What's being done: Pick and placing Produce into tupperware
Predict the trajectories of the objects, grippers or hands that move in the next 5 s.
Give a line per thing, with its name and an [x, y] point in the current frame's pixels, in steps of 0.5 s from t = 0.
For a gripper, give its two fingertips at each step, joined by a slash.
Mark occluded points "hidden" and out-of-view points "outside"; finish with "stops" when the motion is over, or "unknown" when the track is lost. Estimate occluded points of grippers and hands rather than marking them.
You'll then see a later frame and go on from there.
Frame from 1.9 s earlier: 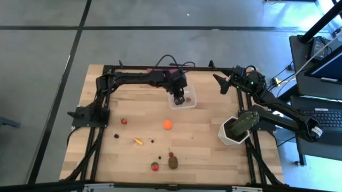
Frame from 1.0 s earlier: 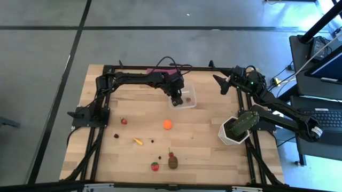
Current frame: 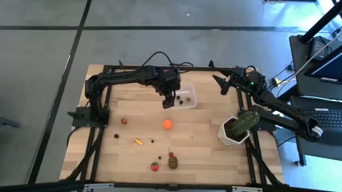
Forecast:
small orange: [167, 124] [167, 124] [167, 124] hidden hidden hidden hidden hidden [177, 114] [178, 95] hidden
robot's left gripper: [171, 92]/[173, 102] [173, 104]/[175, 115] [170, 113]/[174, 124] [165, 116]/[168, 126] [167, 118]/[170, 128] [166, 119]/[170, 128] [168, 120]/[171, 128] [168, 121]/[171, 128] [173, 123]/[175, 129] [183, 84]/[187, 90] [177, 85]/[181, 91]

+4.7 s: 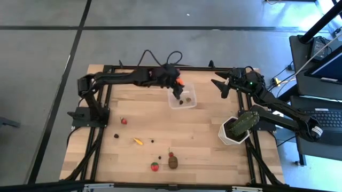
small orange: [179, 82] hidden hidden hidden [174, 98] stops
robot's left gripper: [179, 81]/[183, 86] [177, 89]/[181, 95] [178, 93]/[182, 99] [178, 93]/[182, 99] [178, 92]/[182, 99] [180, 85]/[181, 94] [180, 111]/[177, 123] [182, 137]/[178, 148] [181, 145]/[175, 154] [182, 146]/[177, 156] [181, 145]/[175, 157]

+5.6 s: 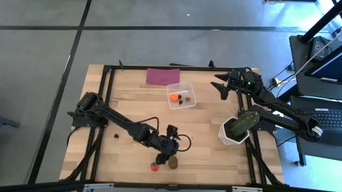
robot's left gripper: [180, 140]/[175, 153] [176, 149]/[166, 157] [177, 150]/[167, 157] [176, 149]/[167, 157] [176, 151]/[167, 159] [174, 153]/[166, 160] [175, 152]/[168, 159] [174, 153]/[169, 158] [173, 155]/[171, 157] stops

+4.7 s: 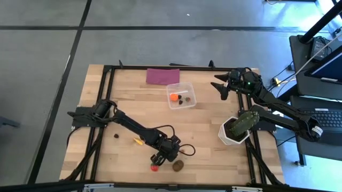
red cherry with stem: [181, 151] [190, 150] stops
robot's left gripper: [171, 155]/[171, 155] [174, 150]/[174, 151] [177, 131]/[176, 135] [175, 98]/[176, 104] [167, 85]/[169, 92] [157, 76]/[160, 81] [148, 73]/[151, 78] stops
robot's right gripper: [211, 83]/[214, 76] [211, 83]/[214, 76] [211, 82]/[214, 75] [217, 69]/[219, 60] [210, 90]/[209, 79] [194, 122]/[189, 112] [187, 135]/[181, 127] [190, 136]/[183, 128] [197, 137]/[189, 130] [196, 131]/[189, 124] [192, 123]/[185, 114]

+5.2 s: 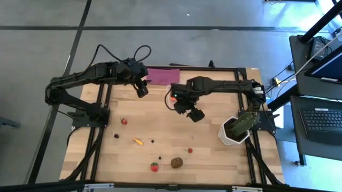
robot's left gripper: [148, 74]/[150, 80] [147, 75]/[149, 81] [146, 76]/[148, 82] [146, 76]/[148, 82] [146, 76]/[148, 82] [145, 76]/[148, 82] [145, 76]/[148, 82] [146, 76]/[148, 82] [146, 76]/[148, 82] [151, 80]/[153, 85] [163, 92]/[164, 98]
robot's right gripper: [188, 118]/[182, 110] [182, 122]/[176, 115] [182, 130]/[175, 124] [184, 140]/[176, 135] [185, 146]/[177, 140] [183, 143]/[176, 137] [183, 143]/[176, 137] [182, 137]/[174, 130] [179, 90]/[176, 79] [221, 92]/[218, 79] [225, 106]/[224, 95]

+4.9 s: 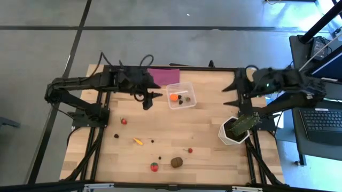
robot's left gripper: [161, 89]/[162, 95] [170, 97]/[170, 104] [170, 97]/[171, 103] [170, 97]/[171, 103] [174, 102]/[175, 108] [185, 118]/[185, 124] [186, 120]/[186, 126] [186, 124]/[185, 134] [188, 126]/[186, 135] [196, 144]/[192, 154] [193, 145]/[189, 154]
robot's right gripper: [225, 104]/[223, 92] [232, 96]/[233, 86] [233, 88]/[235, 78] [236, 78]/[237, 76] [230, 87]/[230, 87] [230, 87]/[230, 87] [225, 91]/[225, 91] stops

